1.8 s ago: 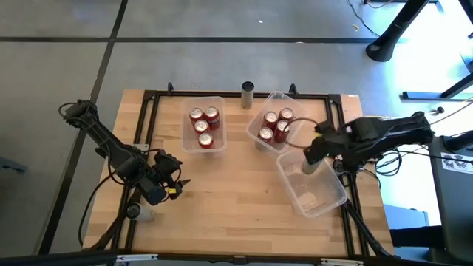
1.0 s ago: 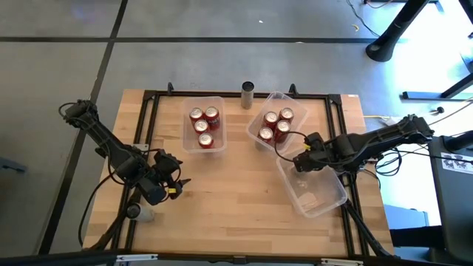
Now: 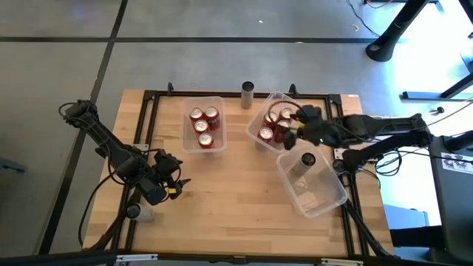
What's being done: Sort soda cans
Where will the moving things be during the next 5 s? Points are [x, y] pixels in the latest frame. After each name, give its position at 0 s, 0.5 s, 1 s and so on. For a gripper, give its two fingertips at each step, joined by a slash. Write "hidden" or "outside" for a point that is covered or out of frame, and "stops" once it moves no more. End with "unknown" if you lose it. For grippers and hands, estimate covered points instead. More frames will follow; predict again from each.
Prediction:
silver can with black top: [247, 95] [247, 95] [247, 95] [247, 95] [247, 95] [248, 97] [254, 101] [289, 134] [300, 155] [298, 167] [293, 171]
robot's right gripper: [277, 127]/[290, 117] [249, 101]/[262, 91] [241, 81]/[255, 74] [241, 87]/[255, 80] [240, 92]/[253, 86] [242, 93]/[250, 88] [250, 95]/[259, 87] [287, 126]/[295, 117] [297, 151]/[306, 142] [292, 159]/[301, 151] [287, 166]/[296, 158]

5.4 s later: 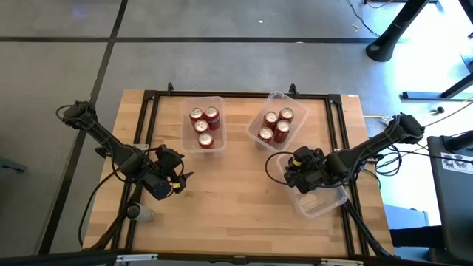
small clear plastic bin: [204, 125] [204, 125] [204, 125] [204, 125] [204, 125] [204, 119] [203, 110] [203, 108] stops
small clear plastic bin: [276, 123] [276, 123] [276, 123] [276, 123] [276, 123] [276, 123] [276, 123] [276, 123] [276, 123] [273, 122] [264, 118]
red soda can: [197, 118] [197, 118] [197, 118] [197, 118] [197, 118] [197, 112] [197, 102] [197, 100] stops
red soda can: [212, 118] [212, 118] [212, 118] [212, 118] [212, 118] [212, 112] [212, 103] [212, 101] stops
red soda can: [202, 129] [202, 129] [202, 129] [202, 129] [202, 129] [202, 123] [202, 113] [201, 111] [201, 109] stops
red soda can: [206, 143] [206, 143] [206, 143] [206, 143] [206, 143] [206, 136] [205, 126] [205, 124] [205, 121] stops
red soda can: [270, 122] [270, 122] [270, 122] [270, 122] [270, 122] [270, 122] [270, 122] [270, 122] [270, 122] [266, 121] [256, 118]
red soda can: [285, 118] [285, 118] [285, 118] [285, 118] [285, 118] [285, 118] [285, 118] [285, 118] [285, 118] [281, 116] [269, 111]
red soda can: [282, 132] [282, 132] [282, 132] [282, 132] [282, 132] [282, 132] [282, 132] hidden hidden hidden [266, 122]
robot's left gripper: [185, 157]/[194, 172] [185, 156]/[194, 172] [186, 155]/[194, 171] [192, 143]/[197, 159] [198, 145]/[199, 155] [199, 146]/[199, 148] [198, 130]/[198, 132] [197, 124]/[197, 128] [200, 121]/[201, 131] [196, 129]/[197, 139] [196, 129]/[197, 139]
robot's right gripper: [287, 167]/[296, 160] [286, 173]/[299, 161] [281, 162]/[293, 145] [276, 158]/[288, 142] [266, 156]/[277, 140] [263, 158]/[274, 142] [262, 158]/[273, 142] [262, 158]/[273, 142] [260, 147]/[271, 133] [265, 148]/[270, 140] [265, 143]/[266, 141]

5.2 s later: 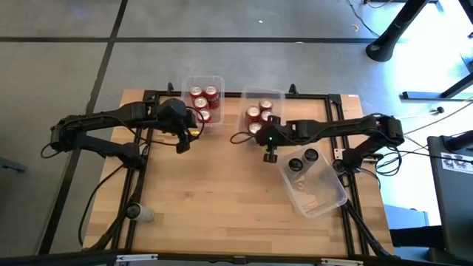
silver can with black top: [305, 162] [305, 162] [305, 162] [305, 162] [305, 162] hidden hidden hidden hidden hidden [300, 172]
silver can with black top: [293, 169] [293, 169] [293, 169] [293, 169] [293, 169] [293, 169] hidden hidden hidden hidden [281, 171]
small clear plastic bin: [261, 117] [249, 108] [246, 104] stops
large clear plastic bin: [311, 182] [311, 182] [311, 182] [311, 182] [311, 182] [311, 182] [311, 182] [307, 183] [300, 186] [294, 188] [294, 188]
red soda can: [252, 117] [241, 109] [238, 105] stops
red soda can: [265, 109] [252, 100] [248, 97] stops
red soda can: [266, 122] [254, 113] [251, 110] stops
red soda can: [254, 132] [244, 123] [241, 120] stops
robot's right gripper: [261, 141]/[261, 139] [250, 130]/[250, 128] [245, 127]/[246, 125] [245, 130]/[247, 123] [276, 137]/[280, 126] [296, 157]/[306, 148] [296, 186]/[307, 175] [301, 193]/[307, 187] [283, 195]/[287, 190] [277, 192]/[280, 187] [305, 171]/[309, 165]

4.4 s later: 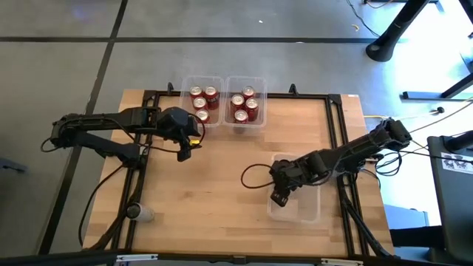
robot's right gripper: [275, 193]/[278, 188] [305, 172]/[309, 165] [312, 174]/[319, 158] [327, 171]/[332, 159] [332, 170]/[336, 159] [335, 171]/[339, 161] [332, 174]/[336, 163] [330, 175]/[333, 157] [336, 175]/[337, 157] [340, 182]/[343, 164] [338, 180]/[342, 162]

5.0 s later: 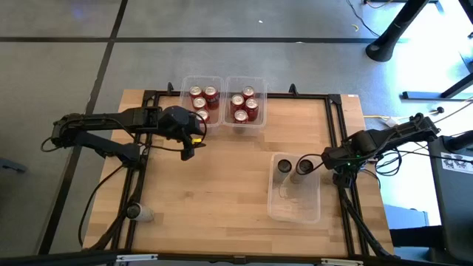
silver can with black top: [333, 171] [332, 172] [330, 180] [328, 188] [311, 179] [293, 180] hidden hidden hidden hidden [292, 190]
robot's right gripper: [338, 180]/[342, 162] [338, 177]/[341, 166] [331, 178]/[335, 167] [332, 184]/[337, 175] [328, 181]/[334, 174] [303, 188]/[306, 176] [295, 197]/[298, 184] [299, 195]/[301, 182] [301, 201]/[303, 180] [287, 190]/[291, 169] [269, 189]/[275, 167]

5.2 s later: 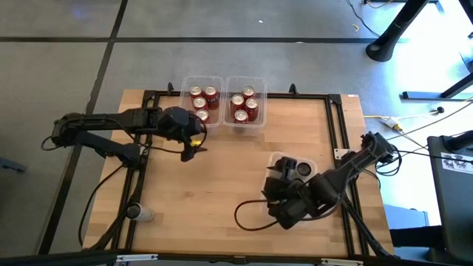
silver can with black top: [140, 213] [140, 213] [140, 213] [140, 213] [140, 213] [140, 213] [140, 212] [160, 208] [200, 190] [233, 179] [260, 177]
robot's left gripper: [207, 133]/[207, 149] [180, 160]/[179, 179] [154, 179]/[153, 198] [137, 193]/[139, 213] [131, 200]/[133, 221] [134, 201]/[136, 221] [136, 205]/[137, 221] [147, 203]/[149, 216] [191, 177]/[191, 190] [235, 165]/[234, 180] [261, 166]/[261, 180]
robot's right gripper: [263, 190]/[269, 168] [255, 188]/[260, 168] [251, 181]/[258, 161] [248, 179]/[256, 159] [248, 177]/[255, 158] [246, 178]/[254, 159] [247, 181]/[254, 161] [262, 193]/[269, 172] [279, 197]/[290, 177] [289, 207]/[298, 185] [296, 214]/[304, 190]

